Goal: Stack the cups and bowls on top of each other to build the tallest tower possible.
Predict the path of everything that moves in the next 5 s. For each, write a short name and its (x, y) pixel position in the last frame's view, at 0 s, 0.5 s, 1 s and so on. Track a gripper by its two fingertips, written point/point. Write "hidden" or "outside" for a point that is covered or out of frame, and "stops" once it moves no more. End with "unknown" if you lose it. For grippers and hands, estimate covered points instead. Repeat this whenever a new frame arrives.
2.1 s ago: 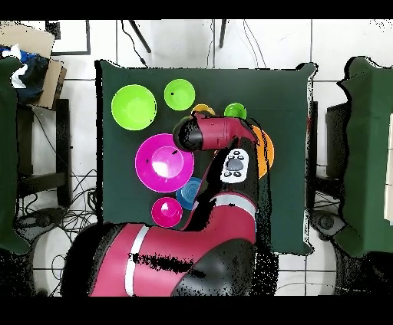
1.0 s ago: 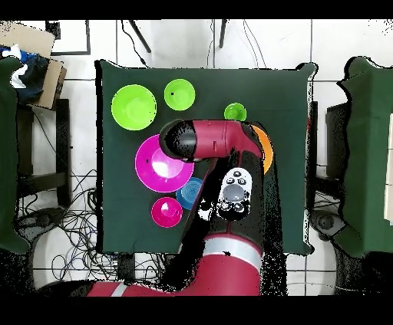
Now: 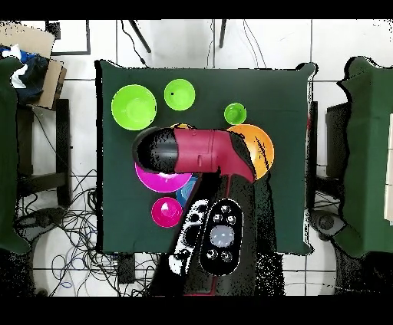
gripper: (199, 138)/(199, 138) (179, 147)/(179, 147) (176, 149)/(176, 149) (177, 153)/(177, 153) (175, 154)/(175, 154) (171, 151)/(171, 151) (174, 143)/(174, 143) (177, 135)/(177, 135) (179, 133)/(179, 133) (173, 132)/(173, 132) (167, 135)/(167, 135)

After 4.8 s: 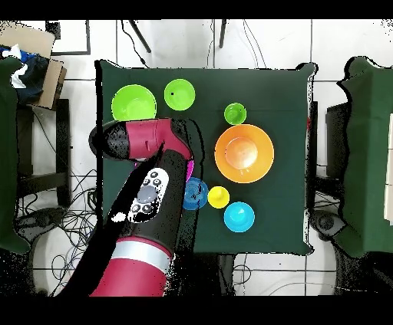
small orange cup: hidden (154, 140) (154, 146) (143, 147) (131, 154) (136, 161) (148, 157) (152, 149) (149, 139) (155, 137) (159, 137)
gripper: (168, 132)/(168, 132) (171, 142)/(171, 142) (173, 148)/(173, 148) (161, 147)/(161, 147) (150, 155)/(150, 155) (154, 163)/(154, 163) (166, 158)/(166, 158) (169, 150)/(169, 150) (167, 139)/(167, 139) (170, 137)/(170, 137) (174, 137)/(174, 137)

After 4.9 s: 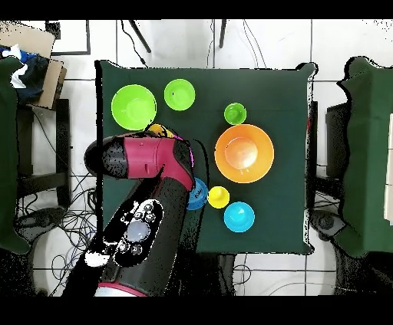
small orange cup: (158, 137) (161, 138) (163, 136) (162, 133) (161, 130) (157, 128) (156, 127) (156, 125) (158, 122) (157, 124) (148, 130)
gripper: (173, 137)/(173, 137) (177, 138)/(177, 138) (178, 136)/(178, 136) (177, 132)/(177, 132) (176, 131)/(176, 131) (173, 128)/(173, 128) (170, 127)/(170, 127) (170, 124)/(170, 124) (172, 120)/(172, 120) (173, 122)/(173, 122) (163, 133)/(163, 133)

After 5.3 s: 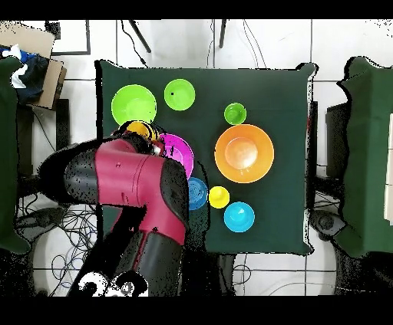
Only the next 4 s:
small orange cup: (141, 134) (140, 143) (142, 147) (147, 146) (153, 143) (158, 144) (159, 154) (160, 160) (161, 164)
gripper: (158, 137)/(158, 137) (160, 147)/(160, 147) (160, 150)/(160, 150) (164, 148)/(164, 148) (170, 144)/(170, 144) (175, 145)/(175, 145) (177, 157)/(177, 157) (177, 163)/(177, 163) (176, 167)/(176, 167)

